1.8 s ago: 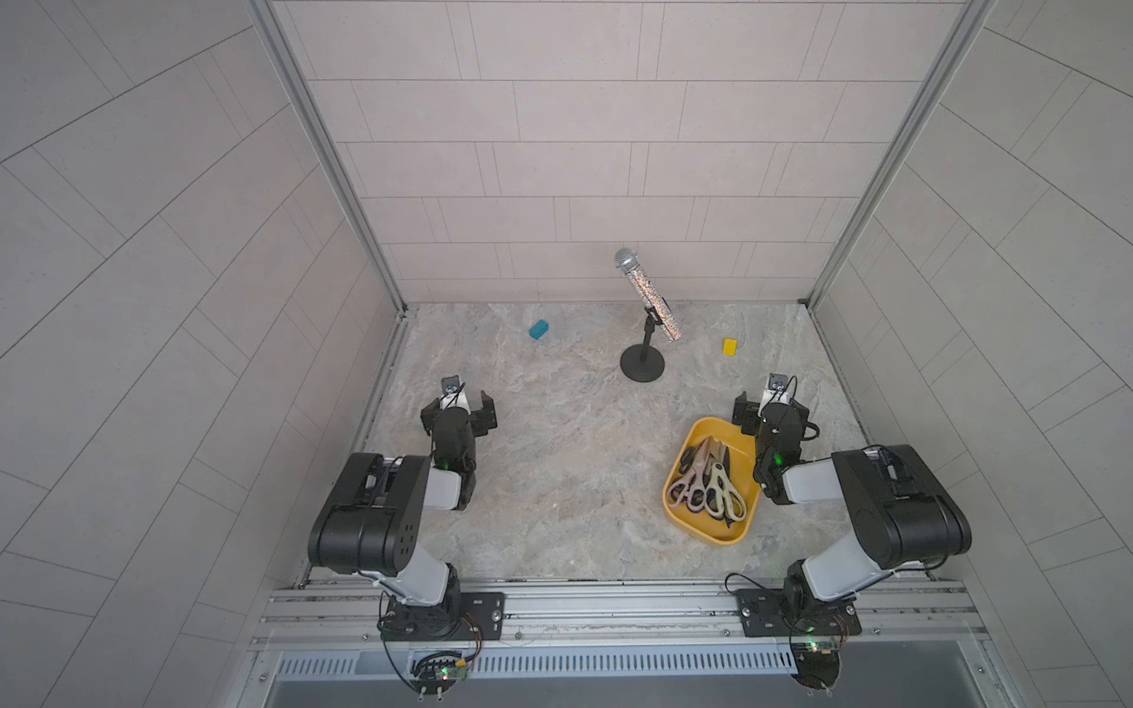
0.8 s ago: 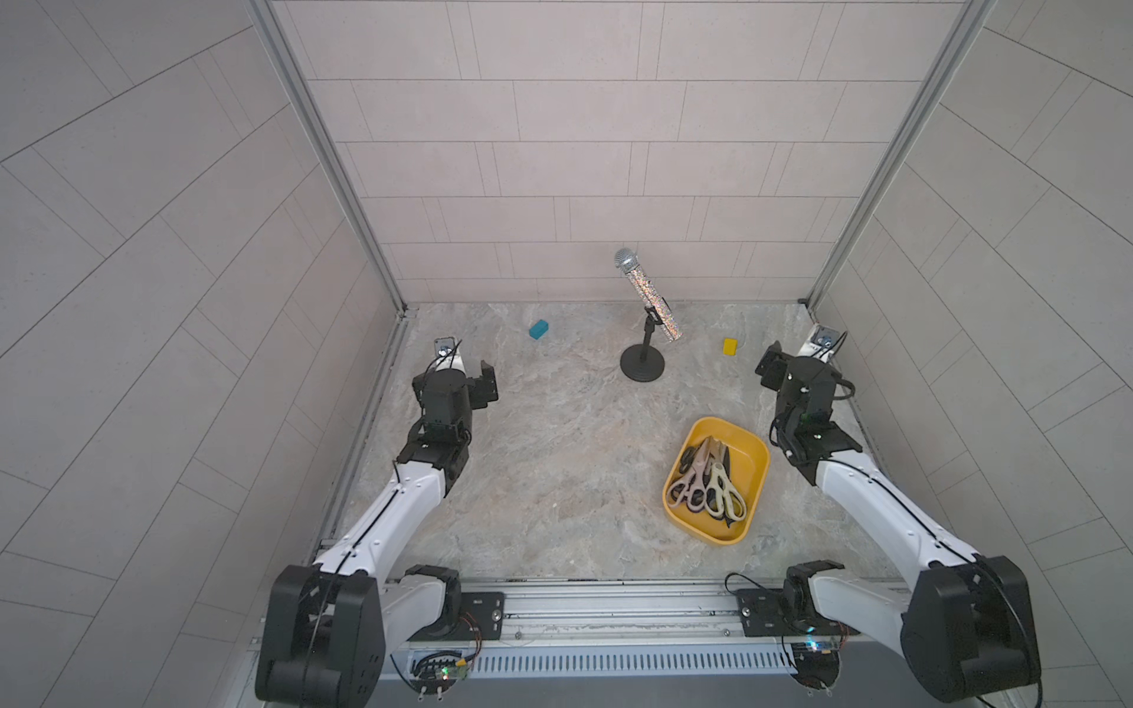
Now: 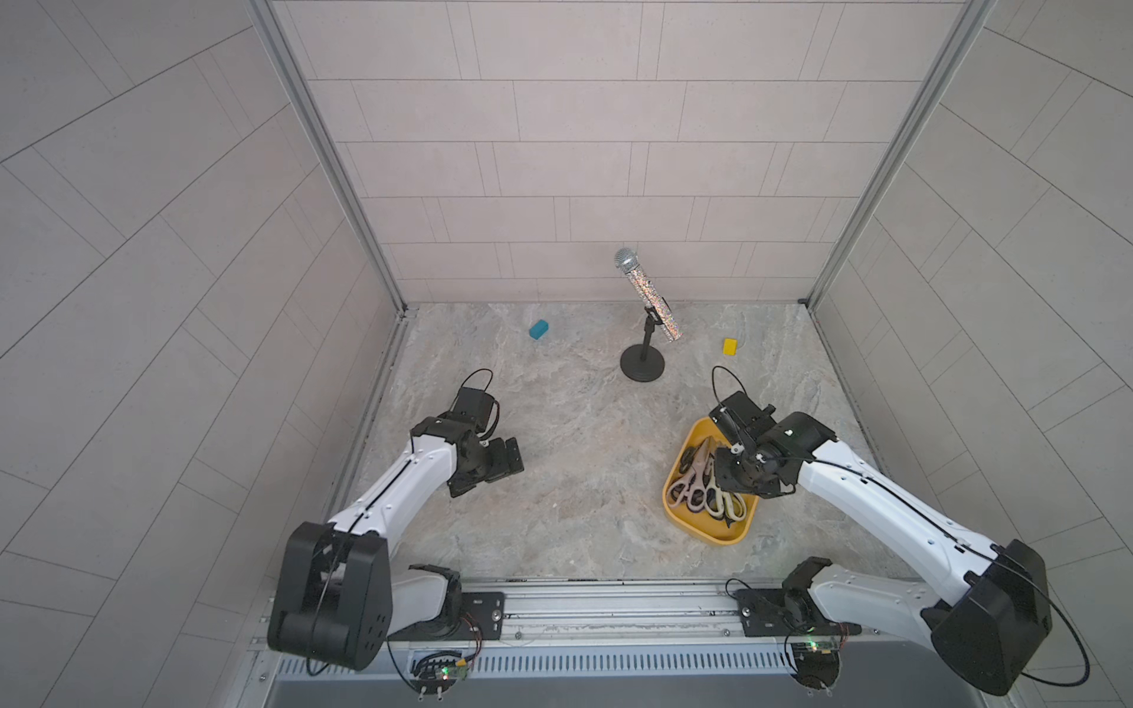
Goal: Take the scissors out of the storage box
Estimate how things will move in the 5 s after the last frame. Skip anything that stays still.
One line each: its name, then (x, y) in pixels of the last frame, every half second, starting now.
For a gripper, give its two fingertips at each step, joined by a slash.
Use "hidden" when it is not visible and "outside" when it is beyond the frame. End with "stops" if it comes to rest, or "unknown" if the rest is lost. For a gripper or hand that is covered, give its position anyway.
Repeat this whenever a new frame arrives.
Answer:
pink scissors: (694, 481) (694, 481) (694, 481) (694, 481) (693, 483) (694, 484) (696, 485) (697, 484) (697, 482) (699, 478) (669, 457)
left gripper: (513, 439)/(521, 467) (512, 437)/(519, 466) (511, 439)/(519, 467) (510, 440)/(519, 469) (510, 441)/(520, 469) (510, 441)/(521, 469) (510, 441)/(521, 469) (512, 441)/(521, 471) (512, 441)/(521, 471) (507, 428)/(520, 455) (494, 416)/(511, 440)
right gripper: (717, 458)/(720, 490) (697, 462)/(699, 494) (699, 463)/(701, 495) (701, 464)/(702, 495) (700, 468)/(702, 497) (700, 473)/(702, 499) (701, 478)/(703, 501) (702, 484)/(703, 500) (703, 487)/(705, 499) (710, 484)/(711, 496) (682, 465)/(684, 477)

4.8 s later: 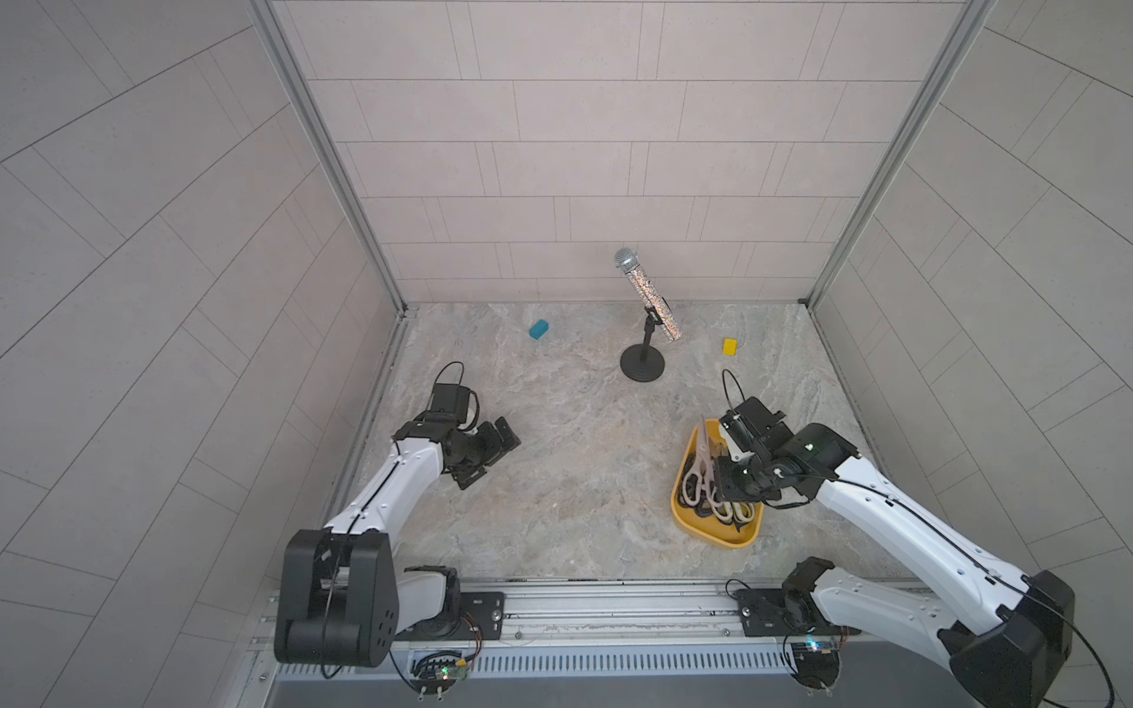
pink scissors: (701, 474) (604, 421) (554, 419) stops
cream-handled scissors: (729, 490) (729, 490) (729, 490) (729, 490) (729, 490) (729, 490) (729, 490) (730, 490) (731, 490) (724, 477) (708, 454)
left gripper: (503, 418)/(519, 442) (476, 412)/(496, 434) (475, 423)/(492, 448) (475, 423)/(492, 448) (477, 425)/(495, 449) (506, 427)/(519, 454) (531, 423)/(536, 453) (528, 424)/(534, 454) (525, 426)/(532, 457) (523, 424)/(532, 454) (520, 420)/(531, 448)
right gripper: (715, 481)/(717, 494) (616, 432)/(618, 444) (558, 428)/(559, 439) (544, 425)/(547, 442) (570, 403)/(574, 423) (648, 424)/(651, 446) (698, 465)/(702, 488) (704, 480)/(708, 502) (702, 489)/(705, 505) (697, 480)/(700, 493) (685, 458)/(687, 471)

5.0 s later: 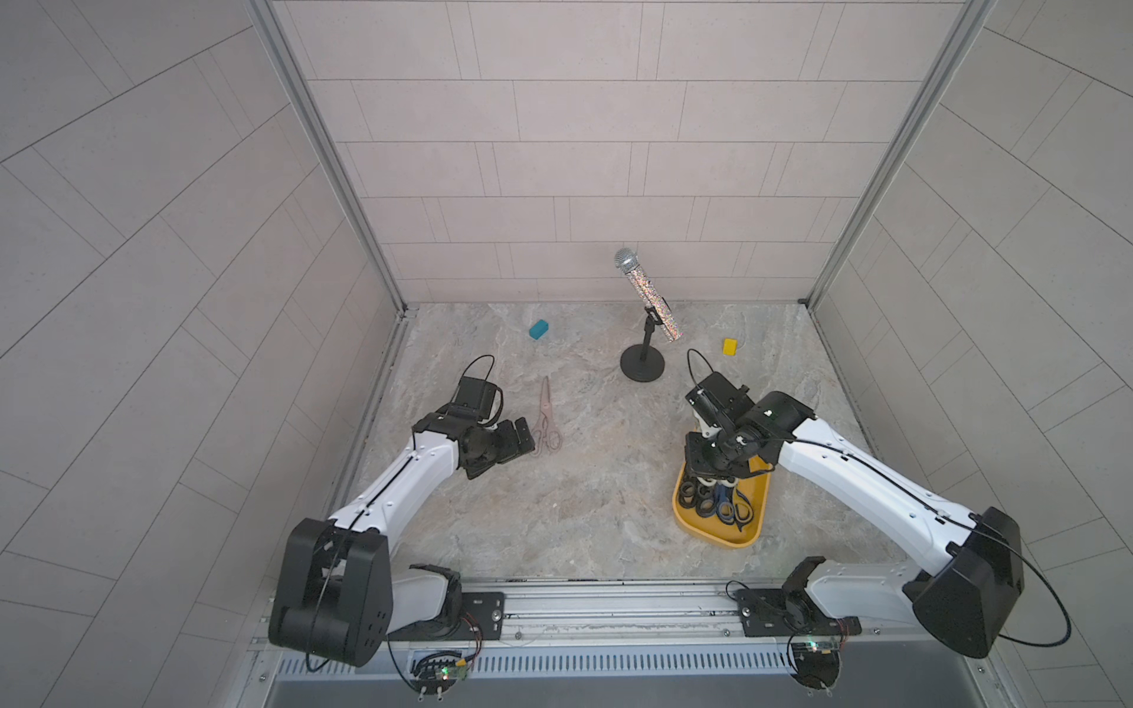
cream-handled scissors: (713, 457) (638, 421) (598, 416) (589, 421) stops
glittery microphone on stand: (646, 319) (646, 319) (646, 319) (646, 319) (646, 319) (646, 319) (646, 315) (653, 294) stops
left gripper: (522, 419)/(533, 448) (492, 422)/(509, 447) (490, 423)/(508, 450) (490, 425)/(506, 451) (491, 423)/(507, 448) (492, 405)/(508, 430) (490, 405)/(508, 432) (490, 405)/(508, 432) (492, 400)/(510, 427) (513, 405)/(528, 432) (520, 412)/(534, 437)
right gripper: (690, 460)/(692, 473) (617, 434)/(619, 447) (570, 424)/(572, 436) (564, 424)/(566, 439) (584, 406)/(587, 425) (646, 400)/(653, 416) (637, 370)/(646, 386) (646, 347)/(655, 363) (660, 342)/(666, 361) (706, 405)/(699, 425) (713, 445)/(711, 467)

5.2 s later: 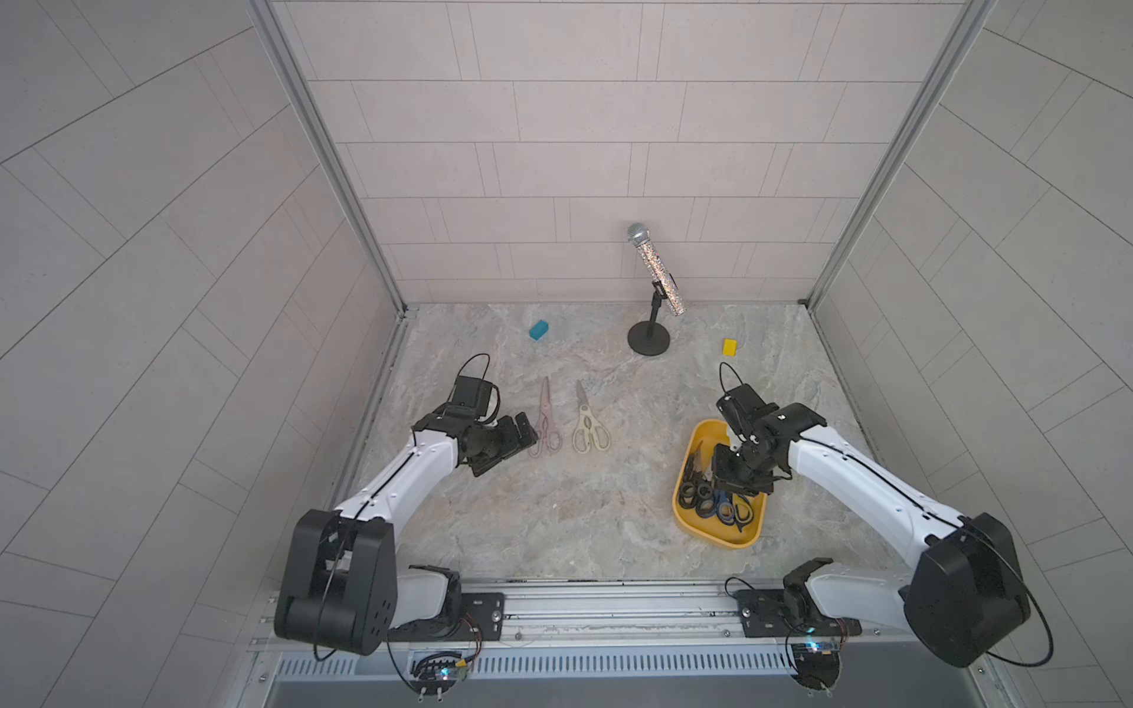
small black-handled scissors: (697, 478) (697, 478) (697, 478) (697, 478) (697, 478) (702, 476) (704, 464) (661, 420) (636, 421) stops
right gripper: (715, 458)/(715, 481) (703, 458)/(705, 481) (697, 464)/(699, 486) (696, 470)/(698, 488) (697, 477)/(698, 489) (703, 477)/(705, 488) (709, 468)/(711, 479) (666, 427)/(668, 437) (637, 426)/(640, 437) (631, 419)/(636, 435) (656, 413)/(660, 434)

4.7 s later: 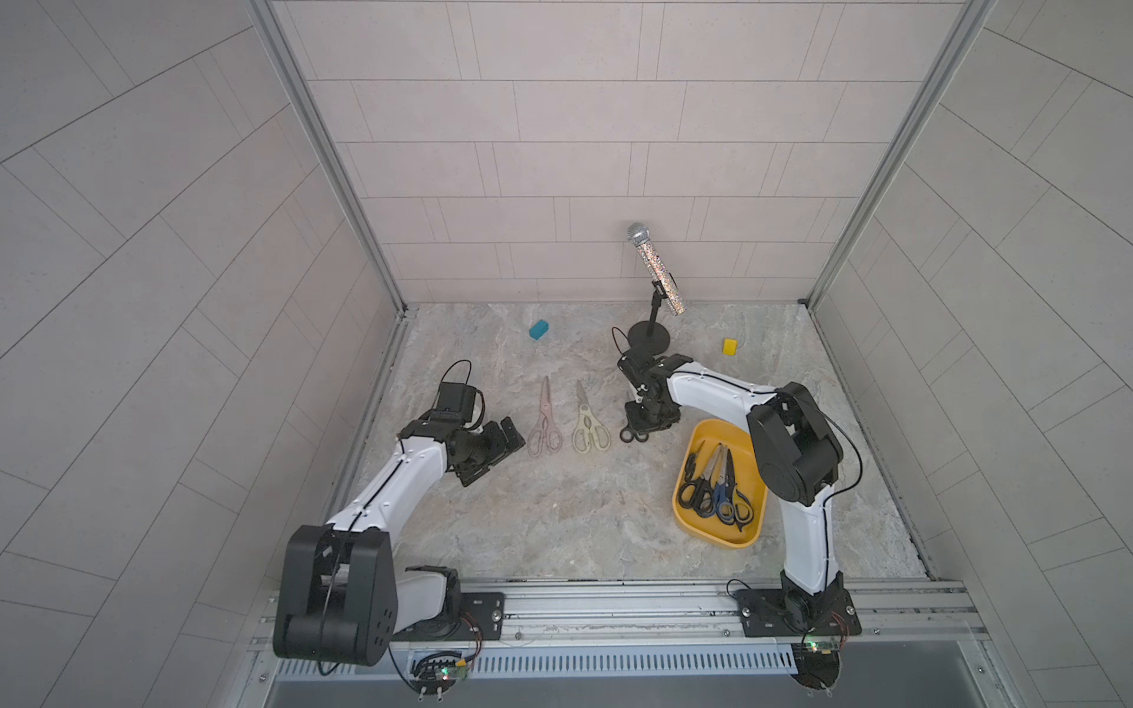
blue-handled scissors: (720, 492) (720, 492) (720, 492) (720, 492) (720, 492) (720, 492) (720, 492) (720, 489) (723, 486) (725, 467) (689, 423)
right gripper: (628, 412)/(634, 432) (674, 414)/(678, 435) (706, 456)/(709, 479) (717, 479)/(720, 502) (713, 483)/(717, 505) (715, 489)/(719, 507) (717, 496)/(720, 509) (717, 493)/(720, 505) (721, 488)/(724, 499) (724, 471)/(727, 482) (693, 430)/(696, 441)

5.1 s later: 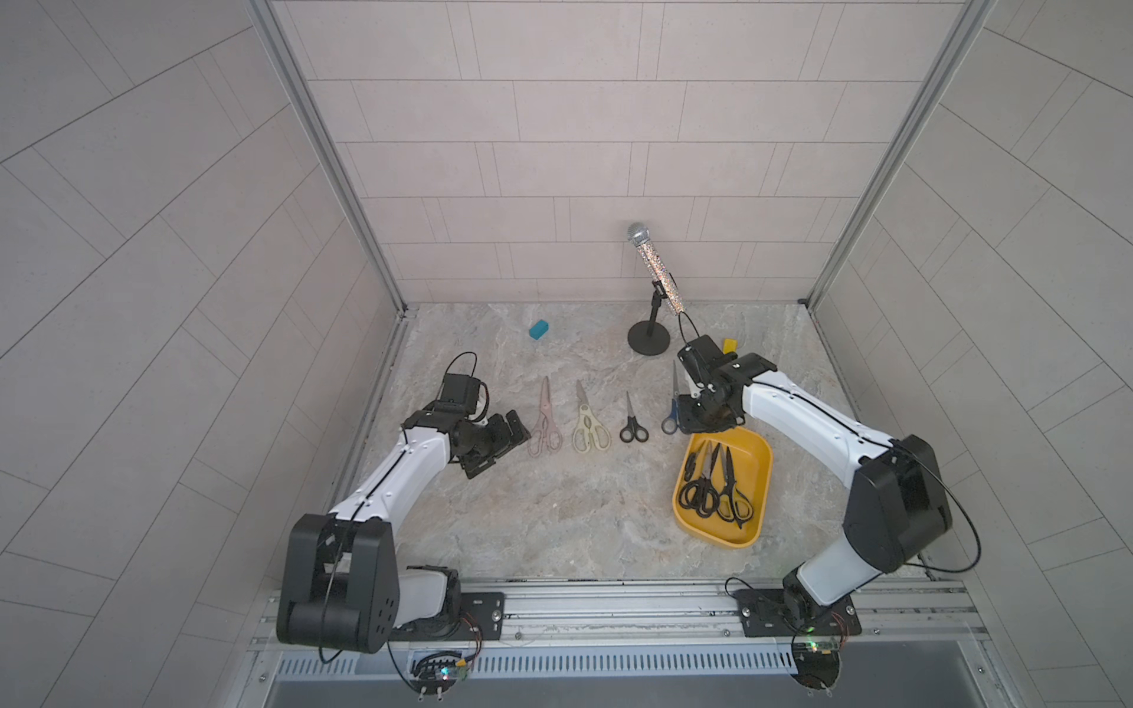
yellow storage box: (722, 483) (722, 483) (728, 486) (731, 487) (730, 486) (726, 485) (726, 483) (742, 470) (745, 438) stops
right gripper: (682, 418)/(685, 428) (662, 421)/(666, 432) (668, 420)/(671, 433) (673, 410)/(676, 430) (690, 399)/(692, 419) (695, 422)/(699, 438) (692, 419)/(697, 432) (691, 412)/(698, 424) (695, 386)/(702, 400) (710, 386)/(714, 406) (721, 423)/(726, 444)

